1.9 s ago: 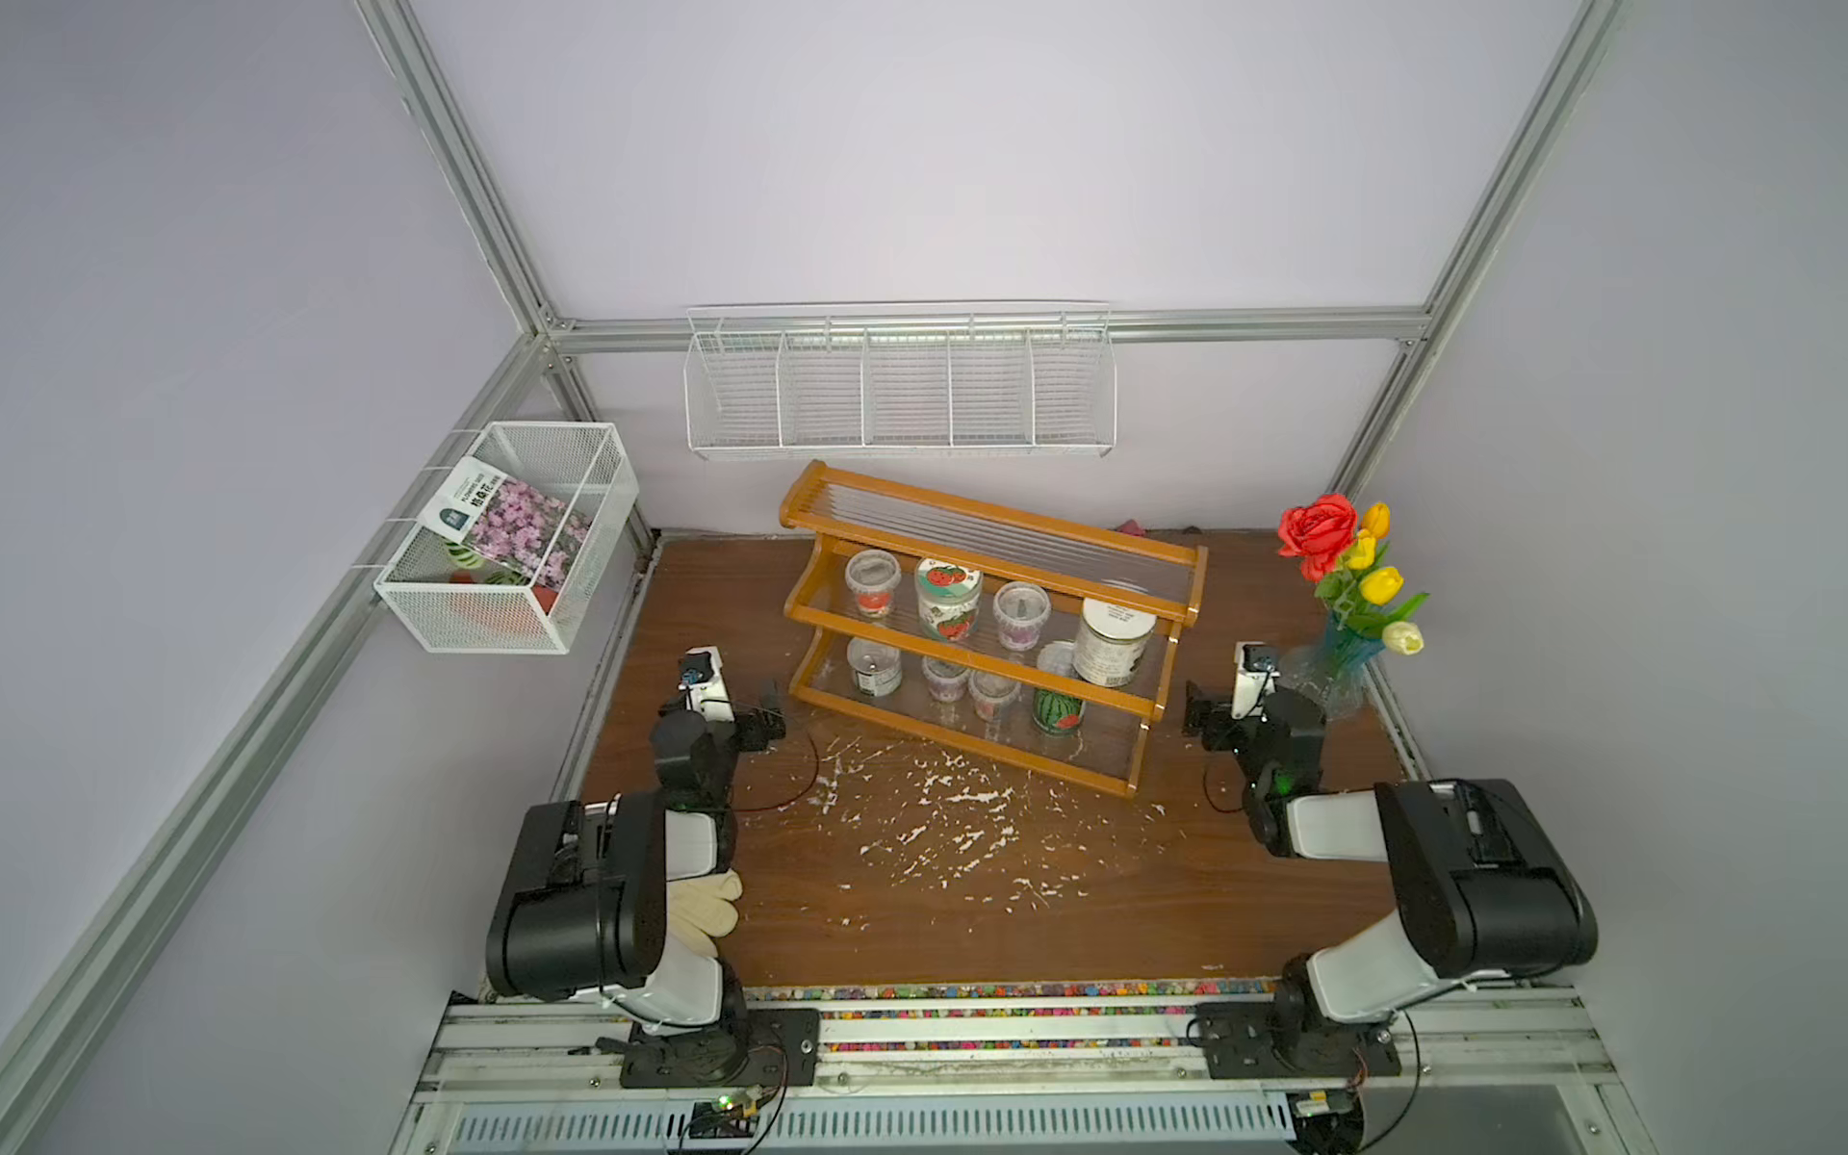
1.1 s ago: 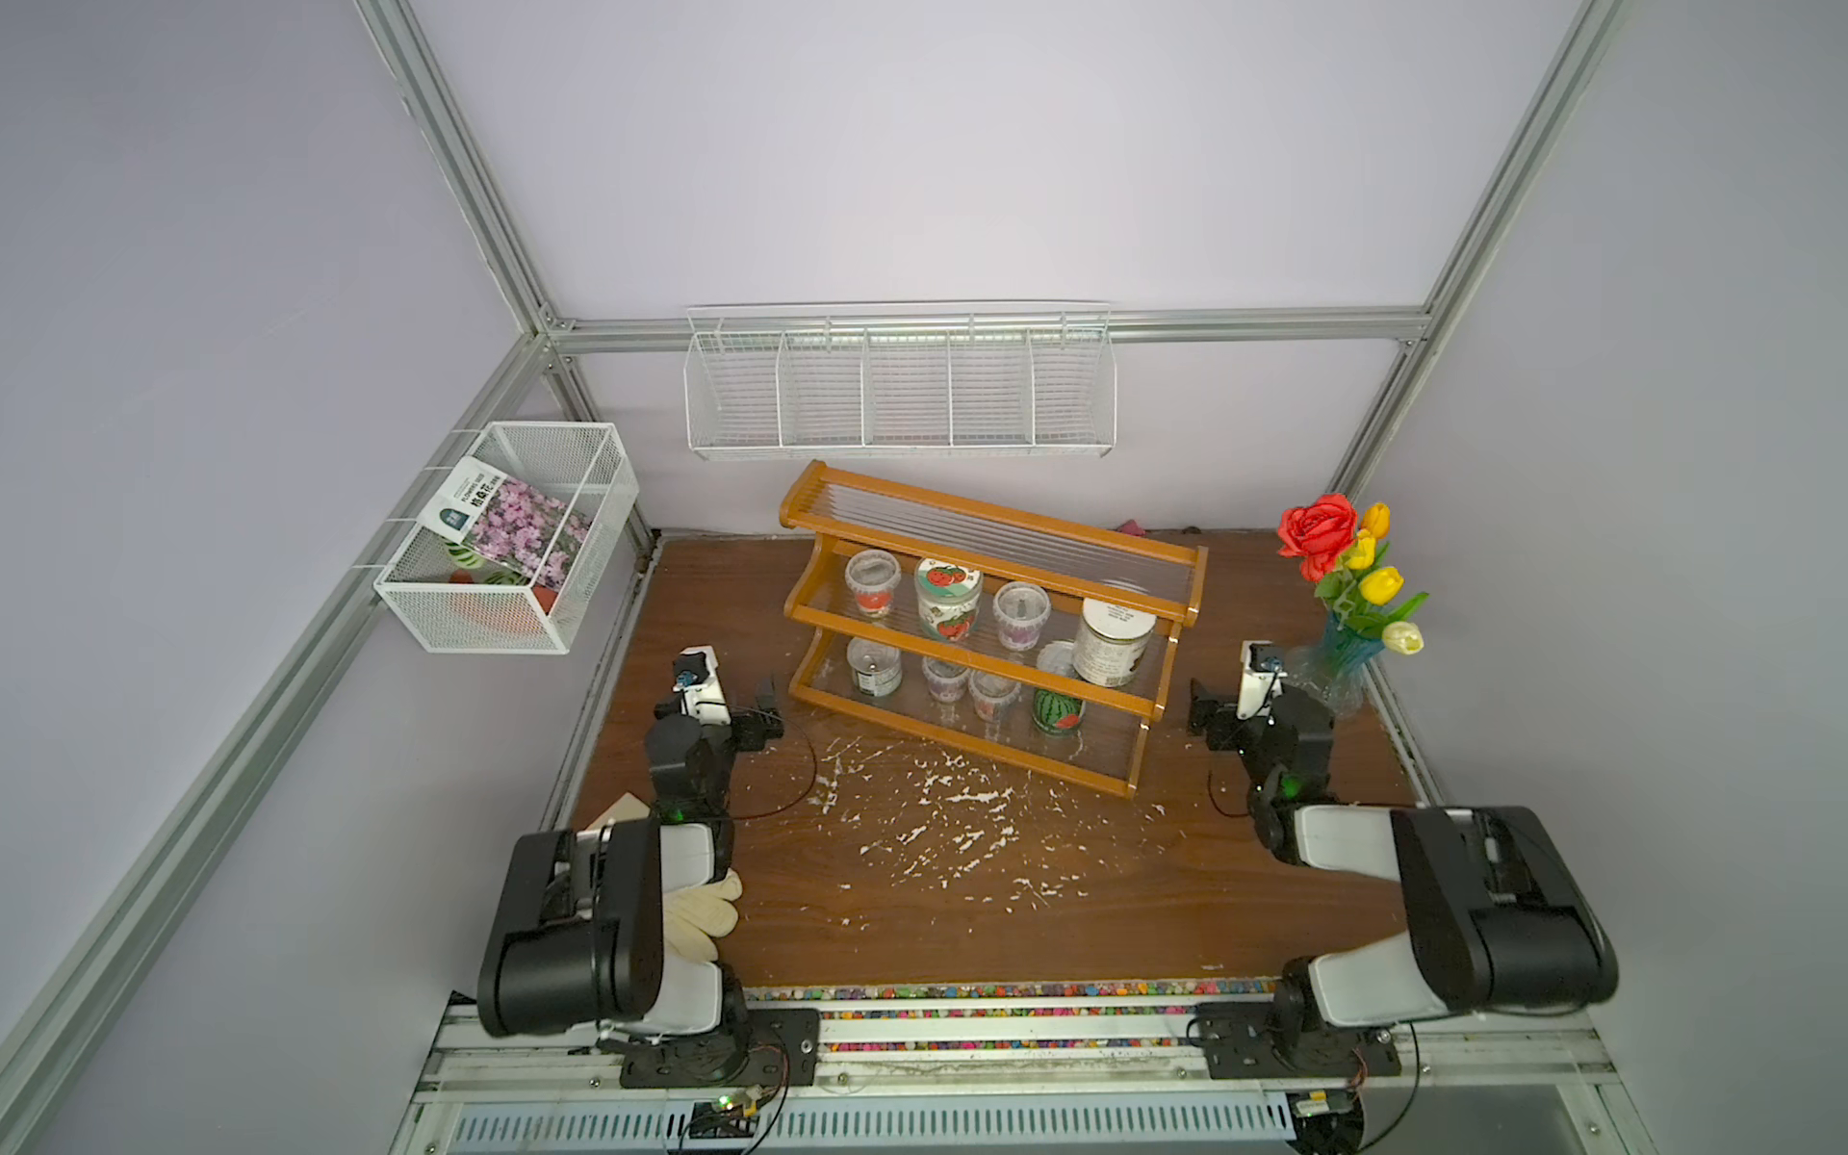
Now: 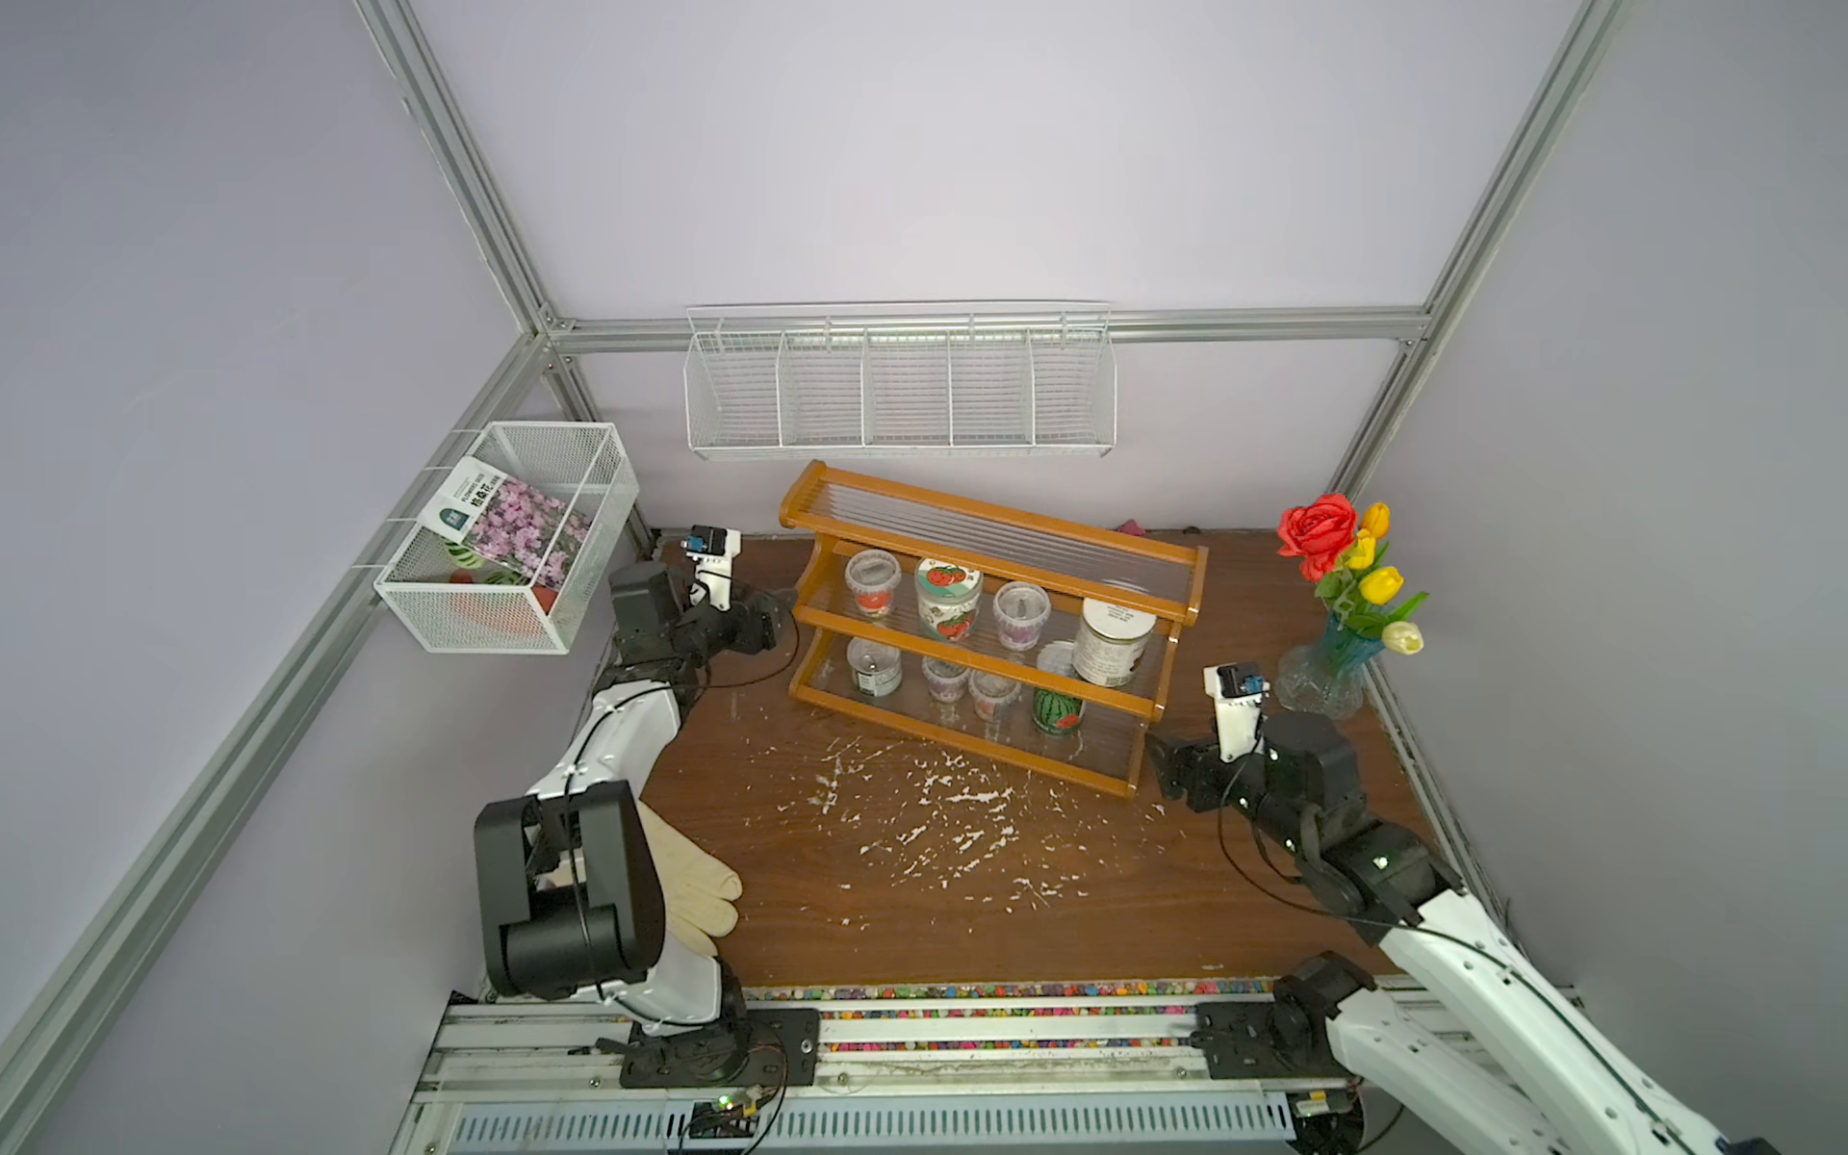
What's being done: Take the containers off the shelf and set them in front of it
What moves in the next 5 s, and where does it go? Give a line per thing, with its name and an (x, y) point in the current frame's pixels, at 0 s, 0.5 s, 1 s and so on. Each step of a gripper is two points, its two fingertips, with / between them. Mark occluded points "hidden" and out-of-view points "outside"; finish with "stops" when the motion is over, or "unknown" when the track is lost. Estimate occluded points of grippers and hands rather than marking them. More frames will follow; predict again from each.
large white can: (1112, 638) (1112, 638) (1112, 638) (1113, 638) (1117, 636) (1122, 619) (1116, 594) stops
green watermelon-print can: (1060, 687) (1060, 687) (1060, 687) (1060, 687) (1062, 687) (1070, 676) (1069, 654) stops
robot's left gripper: (754, 587)/(796, 595) (782, 602)/(802, 606) (795, 597)/(803, 599) (795, 598)/(803, 600) (795, 609)/(802, 611) (792, 646)/(802, 646) (793, 639)/(803, 638) (796, 626)/(806, 626) (786, 630)/(813, 630) (787, 623)/(842, 638) (823, 617)/(886, 636)
robot's right gripper: (1144, 734)/(1206, 723) (1139, 721)/(1193, 714) (1131, 695)/(1173, 693) (1133, 688)/(1162, 689) (1151, 684)/(1165, 685) (1165, 657)/(1176, 657) (1158, 617)/(1167, 617) (1160, 616)/(1169, 616) (1162, 605)/(1194, 600) (1143, 648)/(1198, 624) (1092, 685)/(1145, 640)

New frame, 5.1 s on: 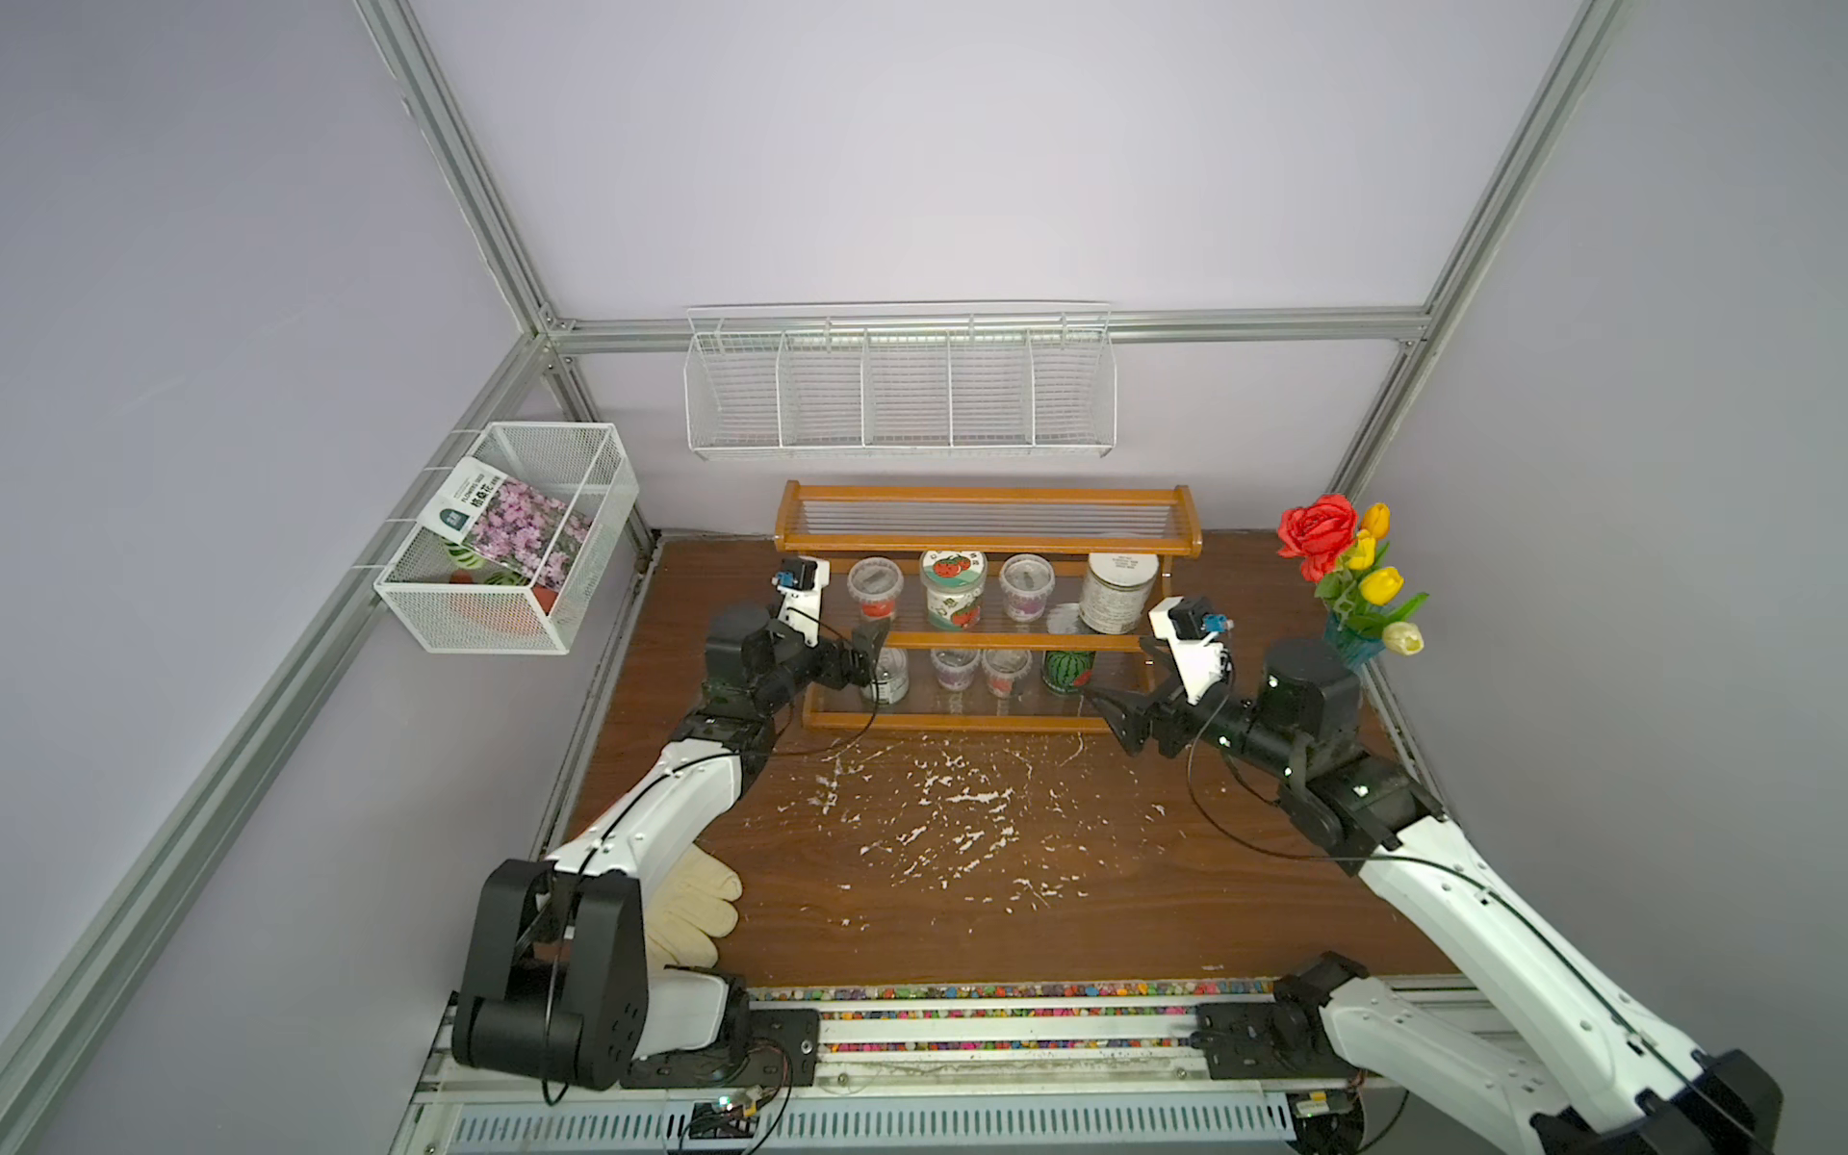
clear tub with red label: (875, 589) (875, 589) (875, 589) (876, 589) (875, 588) (866, 586) (884, 704) (868, 776) stops
robot's left gripper: (825, 604)/(887, 623) (838, 572)/(898, 591) (856, 566)/(907, 585) (865, 569)/(905, 586) (863, 570)/(903, 587) (852, 566)/(895, 584) (870, 694)/(911, 713) (853, 758)/(895, 769) (844, 754)/(894, 762) (832, 701)/(893, 715) (894, 618)/(957, 642)

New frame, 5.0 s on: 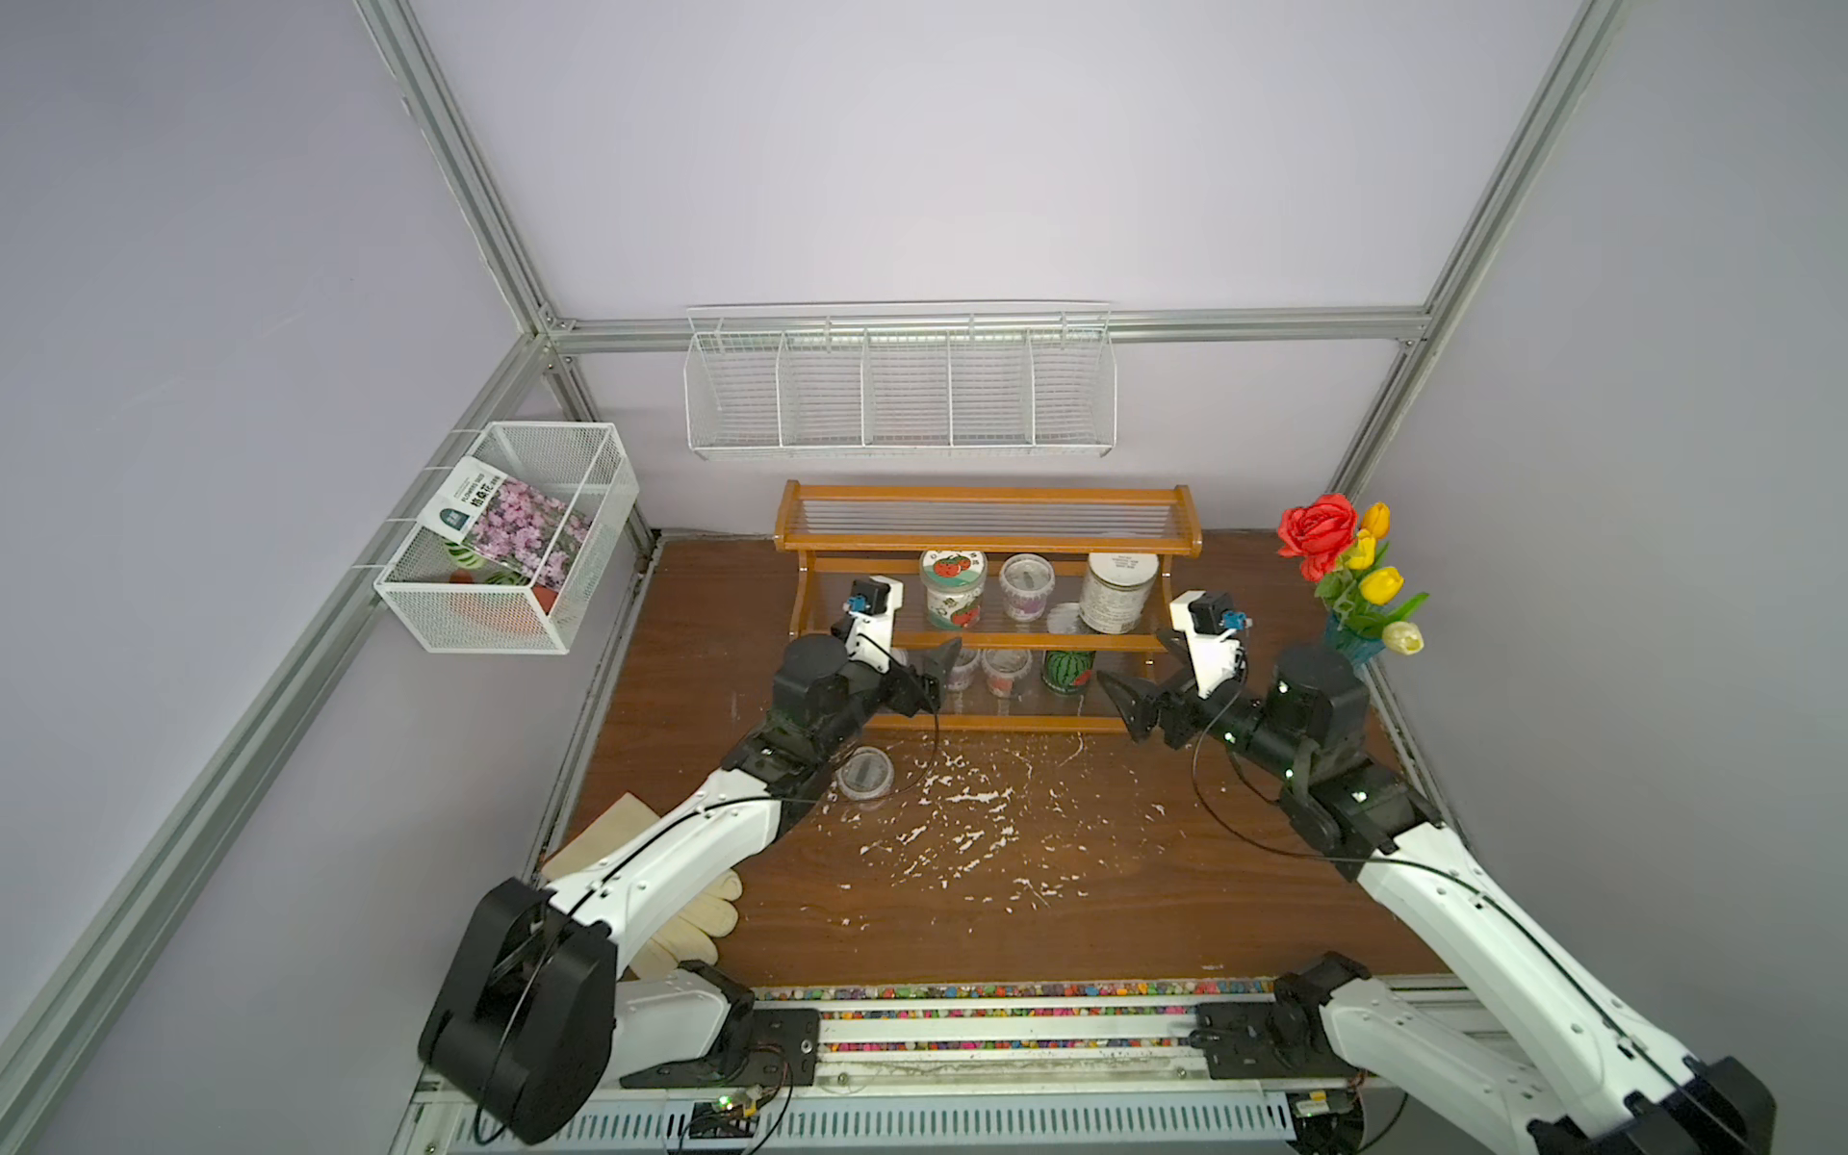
jar with tomato-print lid: (953, 589) (953, 589) (957, 589) (955, 590) (951, 594) (995, 701) (981, 767) stops
robot's left gripper: (894, 618)/(957, 642) (911, 572)/(979, 590) (923, 560)/(991, 578) (929, 559)/(988, 577) (922, 563)/(982, 586) (978, 668)/(1037, 708) (944, 762)/(1004, 790) (946, 743)/(1006, 763) (938, 730)/(1009, 753) (923, 652)/(995, 677) (862, 629)/(931, 650)
robot's right gripper: (1098, 672)/(1154, 634) (1108, 669)/(1165, 636) (1114, 666)/(1172, 634) (1117, 665)/(1175, 633) (1117, 665)/(1175, 633) (1110, 678)/(1164, 642) (1110, 694)/(1163, 657) (1111, 689)/(1164, 651) (1111, 688)/(1164, 651) (1099, 687)/(1152, 652) (1017, 651)/(1075, 621)

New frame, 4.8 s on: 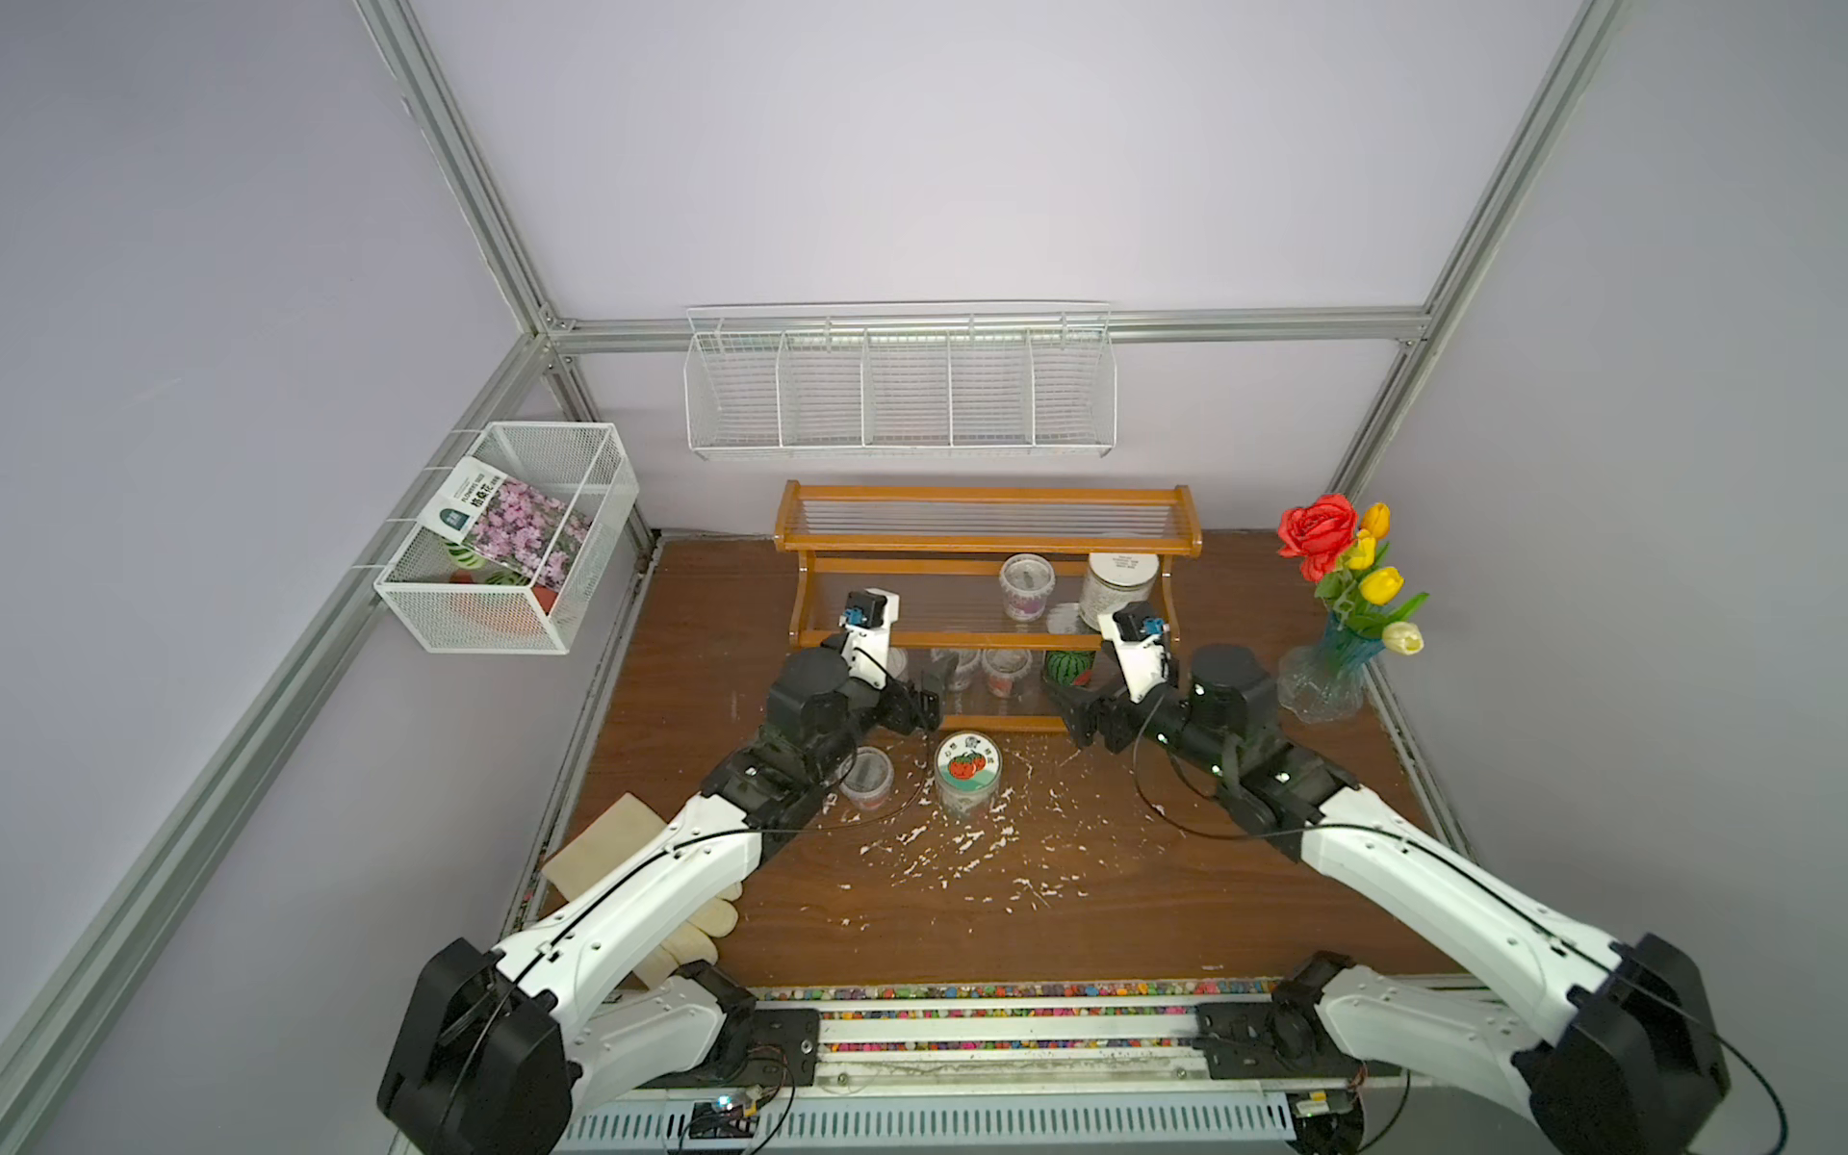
clear tub with pink label: (1025, 586) (1025, 586) (1025, 586) (1027, 584) (1027, 583) (1030, 597) (1042, 651) (1055, 735) (1062, 782) stops
robot's left gripper: (885, 634)/(955, 658) (859, 644)/(927, 664) (856, 657)/(924, 676) (854, 663)/(921, 682) (853, 663)/(920, 682) (857, 664)/(923, 684) (881, 664)/(941, 695) (906, 678)/(962, 717) stops
robot's right gripper: (1042, 682)/(1098, 645) (1002, 604)/(1065, 583) (995, 581)/(1058, 568) (1000, 560)/(1058, 550) (1000, 562)/(1049, 552) (1004, 572)/(1053, 558) (1012, 653)/(1058, 625) (1041, 785)/(1081, 752) (1030, 777)/(1070, 750) stops

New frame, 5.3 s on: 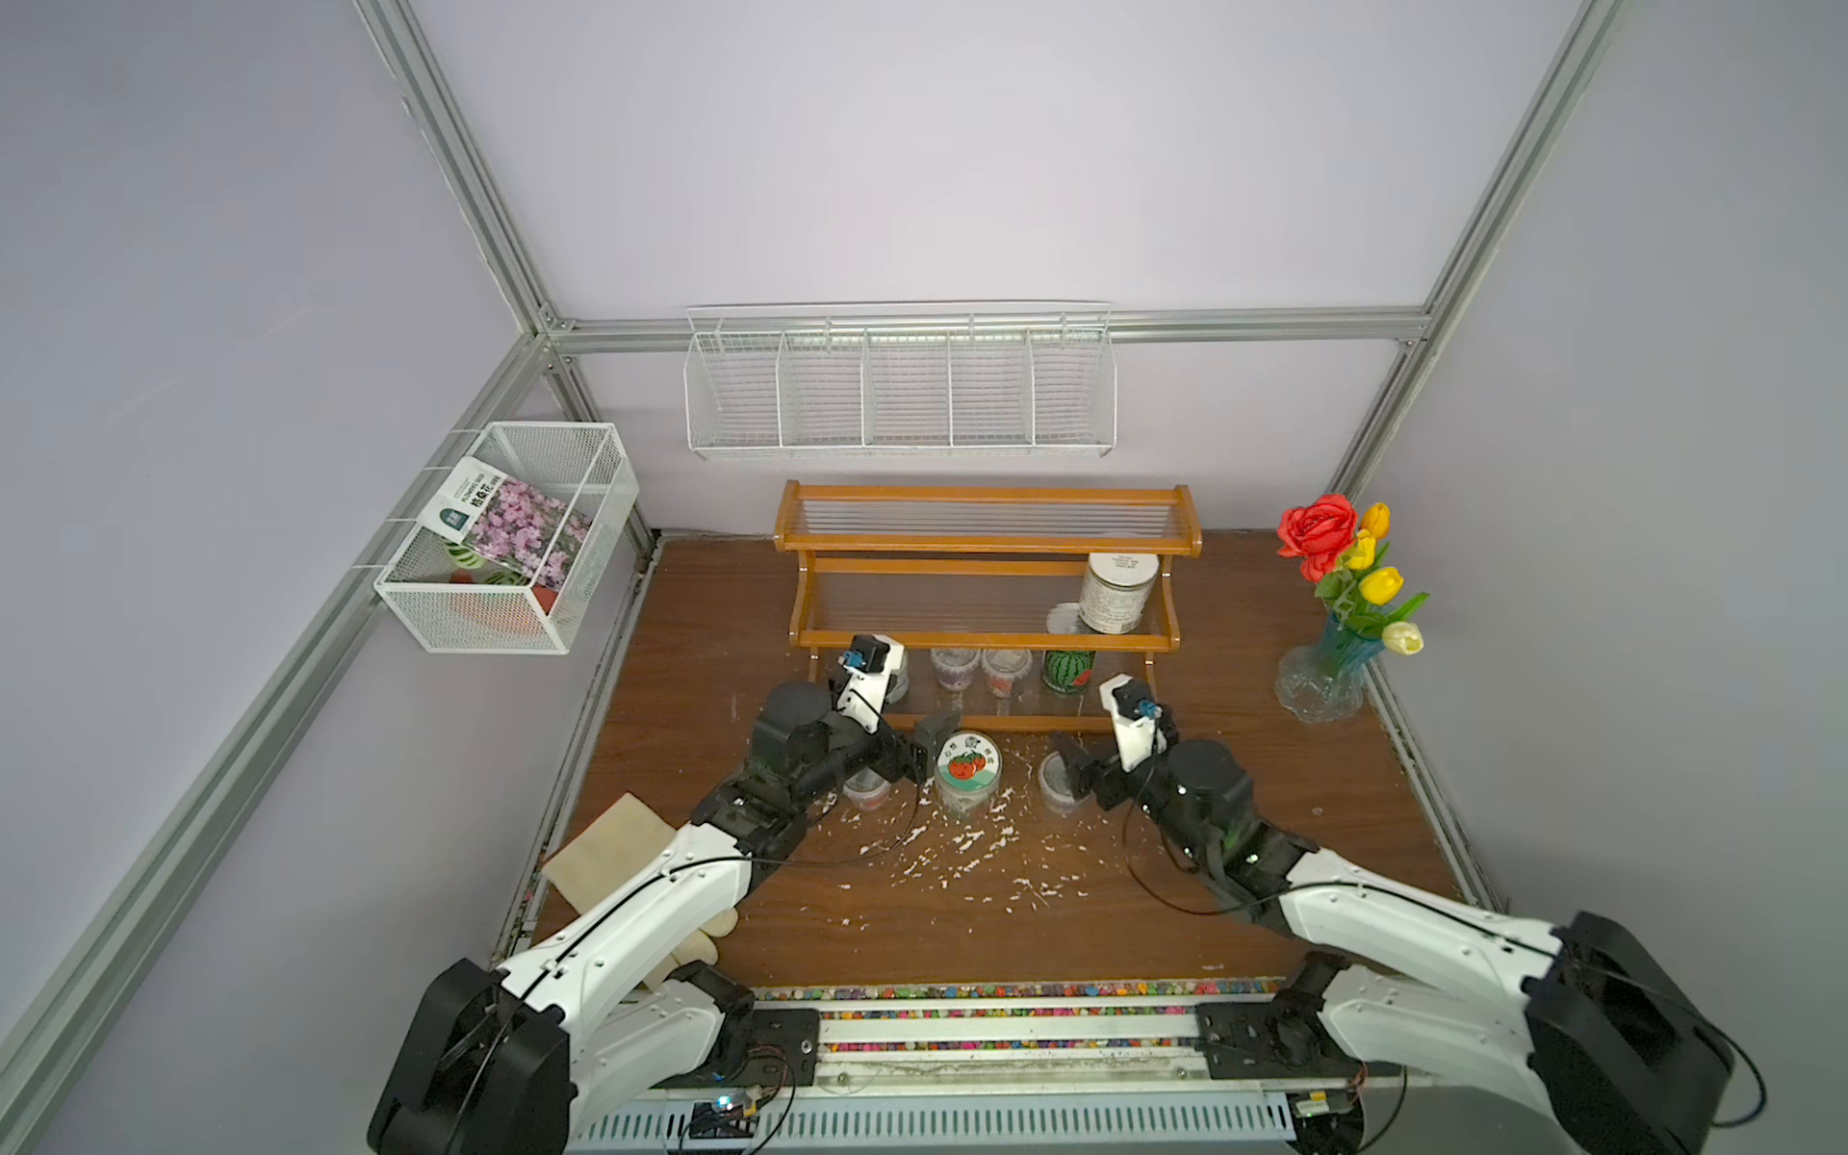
large white can: (1117, 589) (1117, 589) (1116, 588) (1112, 584) (1112, 586) (1119, 599) (1125, 673) (1159, 769) stops
robot's left gripper: (897, 680)/(956, 715) (894, 675)/(955, 710) (894, 675)/(955, 710) (894, 676)/(954, 711) (894, 677)/(955, 713) (896, 680)/(956, 715) (920, 687)/(974, 730) (967, 712)/(1015, 766) (945, 703)/(1000, 750) (918, 698)/(976, 739) (903, 704)/(963, 744)
robot's right gripper: (1050, 729)/(1109, 698) (1115, 602)/(1184, 590) (1089, 578)/(1155, 564) (1078, 564)/(1143, 551) (1078, 561)/(1137, 550) (1084, 591)/(1143, 574) (1080, 669)/(1137, 640) (1131, 771)/(1192, 757) (1115, 759)/(1175, 750) stops

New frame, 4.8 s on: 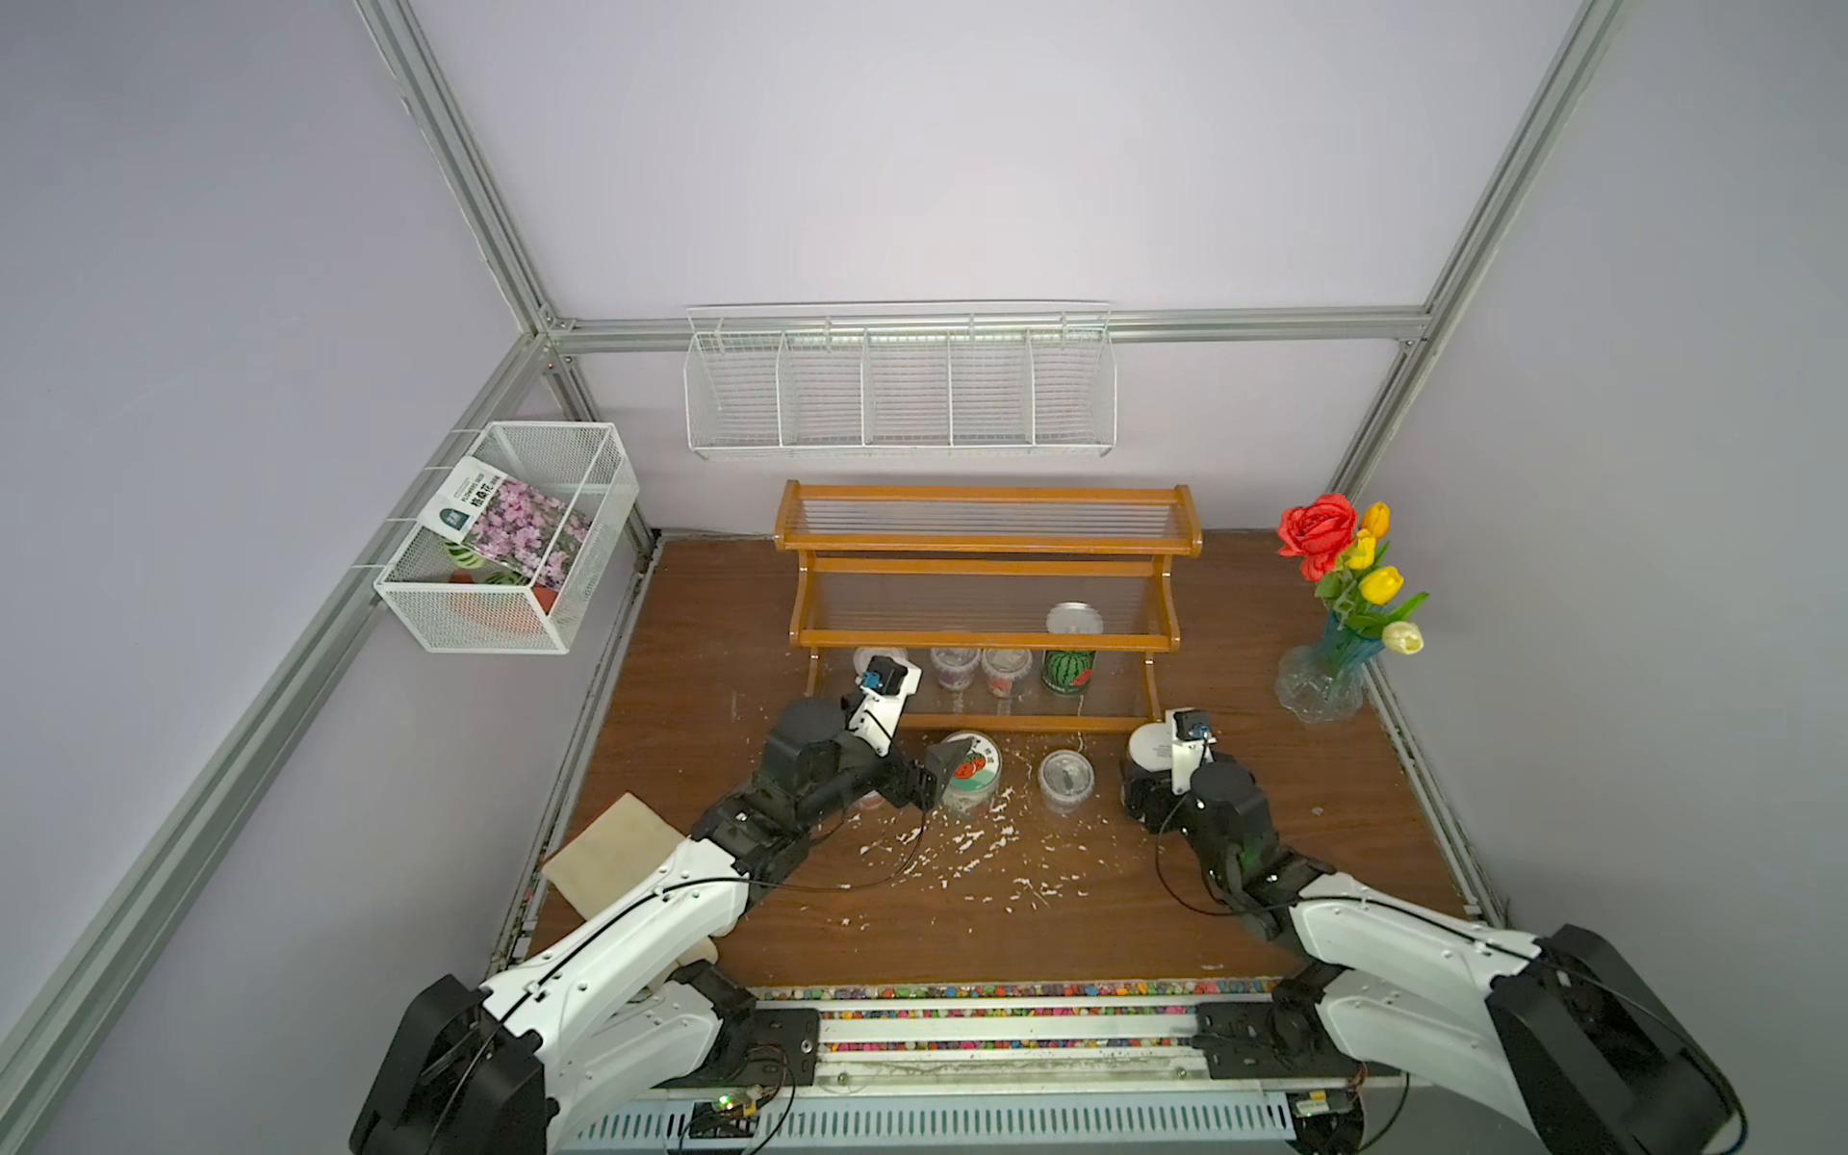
clear tub with white label: (881, 673) (881, 673) (881, 673) (881, 673) (881, 673) (885, 669) (883, 672) (881, 684) (899, 736) (884, 840) (873, 846)
robot's left gripper: (908, 703)/(967, 744) (890, 706)/(952, 742) (828, 705)/(894, 715) (839, 681)/(902, 685) (854, 665)/(915, 671) (865, 661)/(913, 670) (860, 670)/(908, 679) (855, 677)/(904, 687) (874, 729)/(927, 745) (847, 837)/(905, 846) (837, 855)/(898, 856)
robot's right gripper: (1118, 756)/(1181, 749) (1128, 729)/(1197, 725) (1138, 691)/(1211, 679) (1158, 693)/(1232, 681) (1160, 694)/(1235, 680) (1162, 692)/(1237, 676) (1160, 692)/(1235, 676) (1156, 693)/(1229, 676) (1119, 714)/(1179, 684) (1103, 728)/(1156, 691) (1101, 738)/(1155, 696)

